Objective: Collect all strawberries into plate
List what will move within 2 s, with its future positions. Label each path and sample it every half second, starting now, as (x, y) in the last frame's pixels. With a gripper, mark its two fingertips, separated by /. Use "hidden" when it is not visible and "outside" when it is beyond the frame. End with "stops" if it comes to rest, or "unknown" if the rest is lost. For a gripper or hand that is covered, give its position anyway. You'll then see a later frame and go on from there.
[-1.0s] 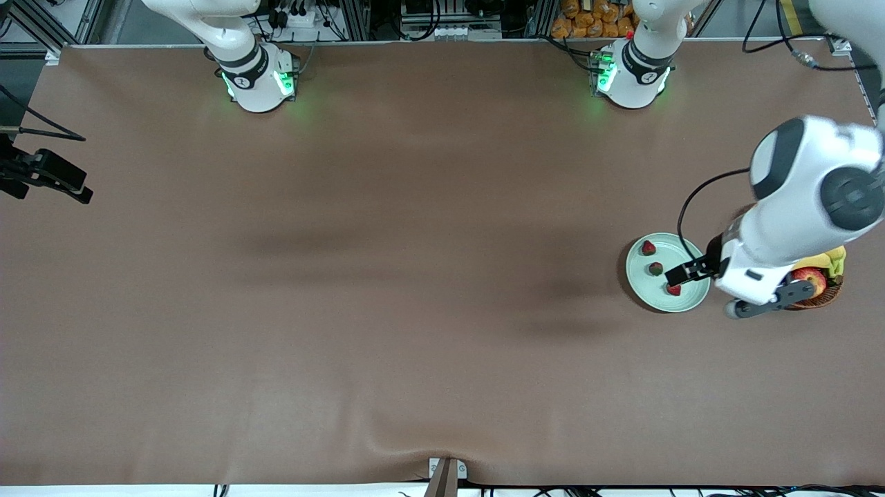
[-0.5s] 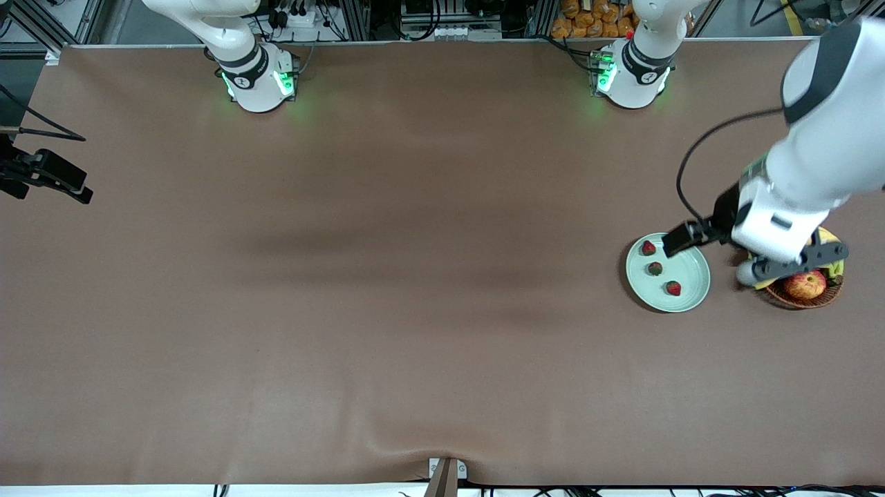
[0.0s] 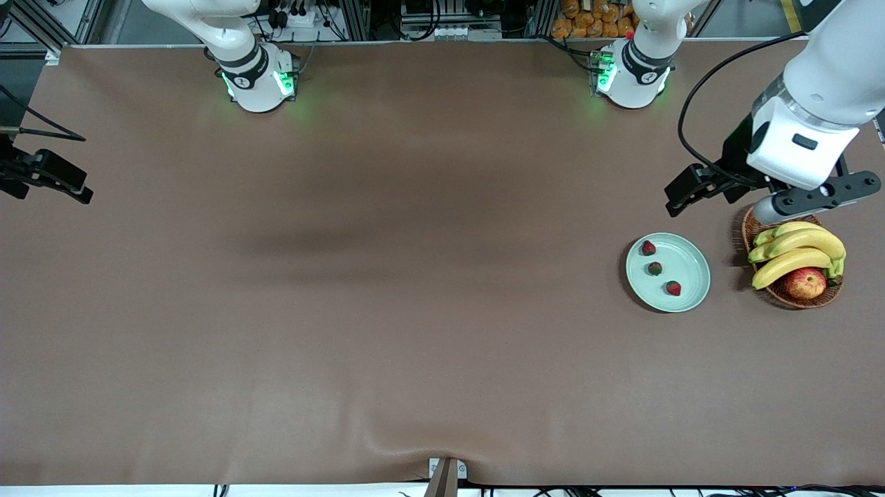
robot's left gripper: (671, 212)/(724, 199) (691, 196)/(745, 178) (748, 182)/(804, 171) (753, 174)/(813, 174) (757, 175)/(817, 175)

